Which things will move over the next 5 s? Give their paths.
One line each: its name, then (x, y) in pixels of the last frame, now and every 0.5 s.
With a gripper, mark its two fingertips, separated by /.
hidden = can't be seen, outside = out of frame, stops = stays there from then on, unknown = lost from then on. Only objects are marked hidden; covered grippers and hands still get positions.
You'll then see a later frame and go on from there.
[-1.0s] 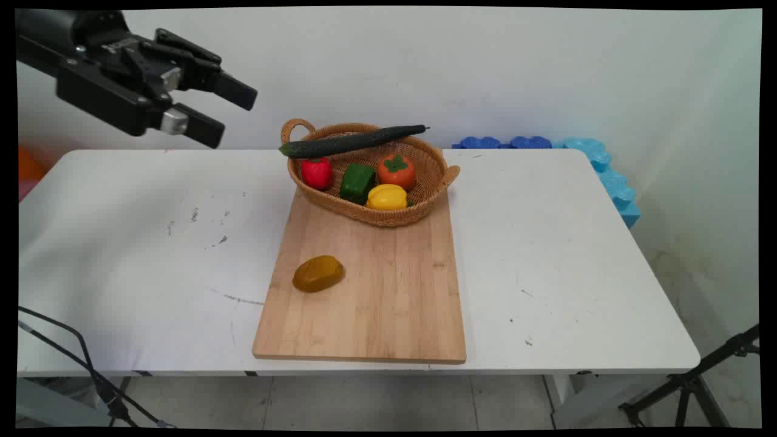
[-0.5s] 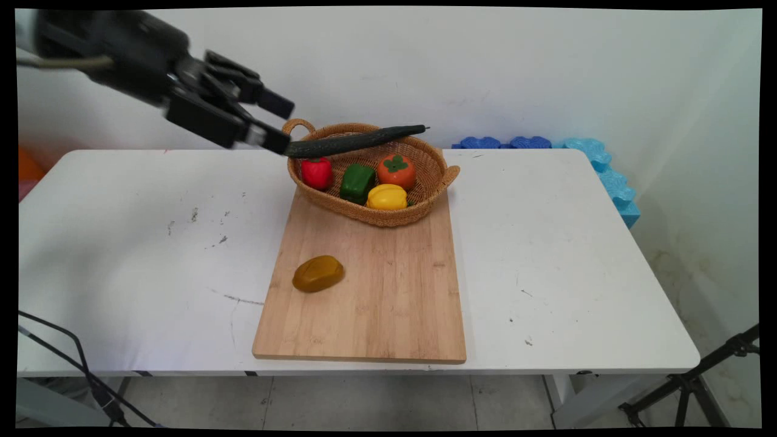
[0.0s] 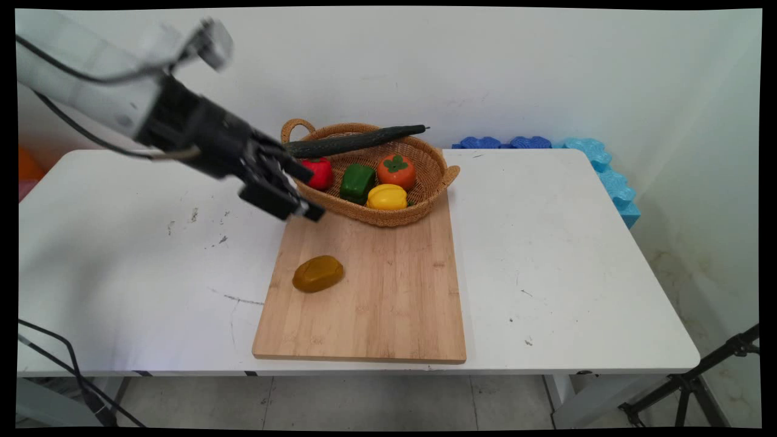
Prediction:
yellow-brown potato: (318, 273) (318, 273) (318, 273) (318, 273) (318, 273) (315, 260) (319, 208) (331, 163) (346, 152) (361, 142) (369, 149)
black two-finger gripper: (319, 215)/(310, 177) (328, 260)/(313, 222) (323, 279)/(311, 243) (324, 287)/(312, 253) (324, 286)/(314, 259) (322, 272)/(313, 248) (328, 220)/(319, 197) (342, 172)/(334, 152) (356, 159)/(349, 141) (371, 146)/(364, 131) (380, 152)/(371, 138)

